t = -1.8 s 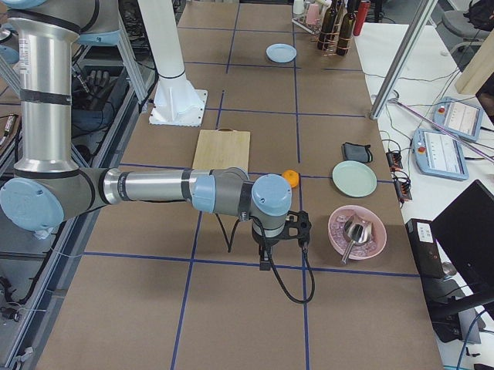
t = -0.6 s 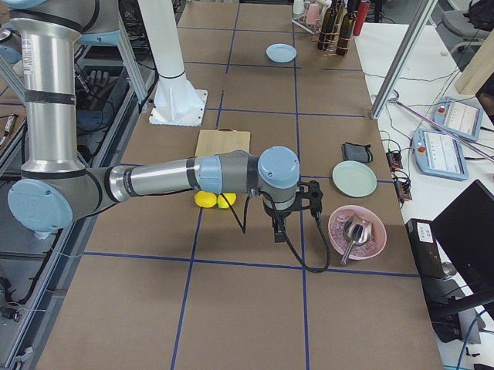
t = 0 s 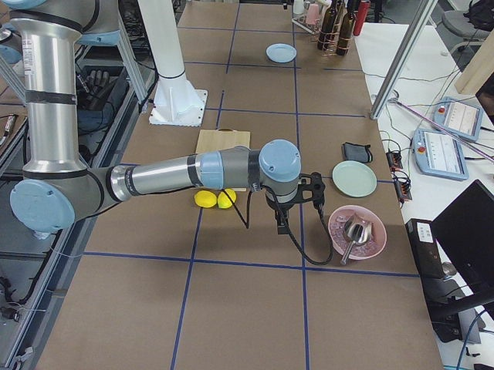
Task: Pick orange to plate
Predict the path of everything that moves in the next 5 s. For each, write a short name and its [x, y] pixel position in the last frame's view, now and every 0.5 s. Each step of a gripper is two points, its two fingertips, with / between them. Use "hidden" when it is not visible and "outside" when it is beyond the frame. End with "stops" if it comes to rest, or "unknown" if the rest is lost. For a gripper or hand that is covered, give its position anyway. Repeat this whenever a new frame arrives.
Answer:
robot's left gripper: [288, 4]/[285, 10] [283, 22]/[283, 27] [281, 35]/[282, 41] [282, 40]/[283, 45] [281, 42]/[282, 47] [281, 43]/[282, 48] [281, 44]/[281, 48] [281, 46]/[281, 48] stops
robot's right gripper: [281, 199]/[283, 227] [281, 198]/[283, 226] [281, 198]/[283, 226] [281, 197]/[284, 226] [282, 197]/[284, 225] [282, 196]/[284, 224] [283, 195]/[284, 223] [283, 193]/[284, 222] [283, 189]/[284, 217] stops

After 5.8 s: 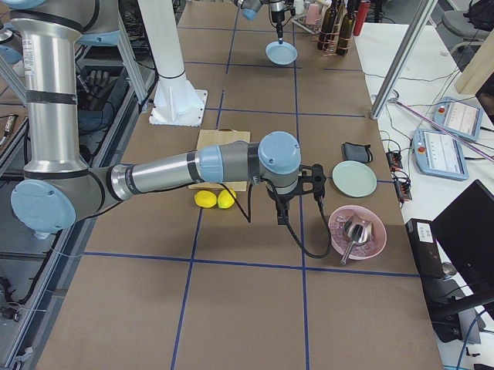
light blue plate: [281, 53] [281, 71] [282, 88] [282, 106] stops
robot's left gripper: [281, 45]/[281, 45] [291, 48]/[291, 49] [278, 85]/[278, 85] [275, 99]/[275, 99] [276, 97]/[276, 97] [277, 82]/[281, 85] [279, 69]/[284, 75] [283, 65]/[287, 71] stops
robot's right gripper: [282, 189]/[283, 218] [283, 189]/[282, 218] [282, 182]/[281, 209] [281, 171]/[280, 197] [281, 166]/[279, 190] [281, 163]/[281, 184] [285, 161]/[285, 180] [288, 162]/[289, 179] [288, 167]/[289, 183] stops

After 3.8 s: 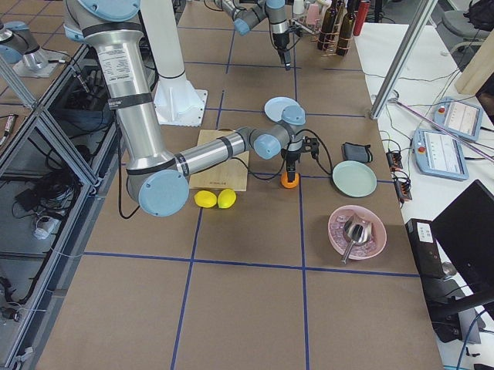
orange: [289, 179] [289, 179] [289, 179] [294, 166] [300, 149] [295, 119] [289, 107] [287, 108] stops
robot's left gripper: [283, 65]/[287, 71] [283, 65]/[287, 71] [283, 65]/[287, 71] [283, 65]/[287, 71] [291, 54]/[294, 61] [300, 34]/[299, 42] [302, 26]/[300, 35] [302, 26]/[300, 34] [301, 26]/[298, 35] [307, 10]/[304, 19] outside
robot's right gripper: [289, 166]/[290, 182] [287, 169]/[288, 185] [287, 170]/[289, 186] [289, 172]/[290, 185] [298, 149]/[299, 161] [293, 110]/[291, 121] [288, 100]/[285, 110] [287, 99]/[284, 111] [291, 97]/[288, 110] [291, 120]/[294, 133] [289, 160]/[295, 179]

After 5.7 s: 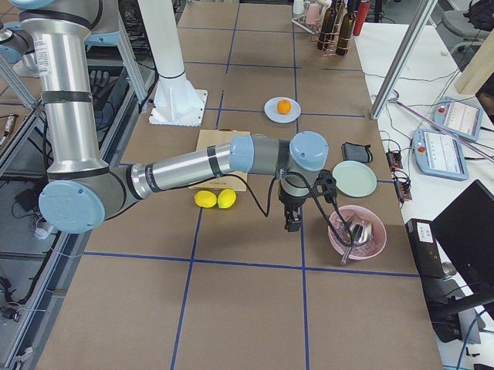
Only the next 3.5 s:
robot's right gripper: [282, 200]/[288, 227] [277, 211]/[280, 238] [266, 224]/[267, 252] [264, 227]/[265, 255] [266, 236]/[267, 265] stops

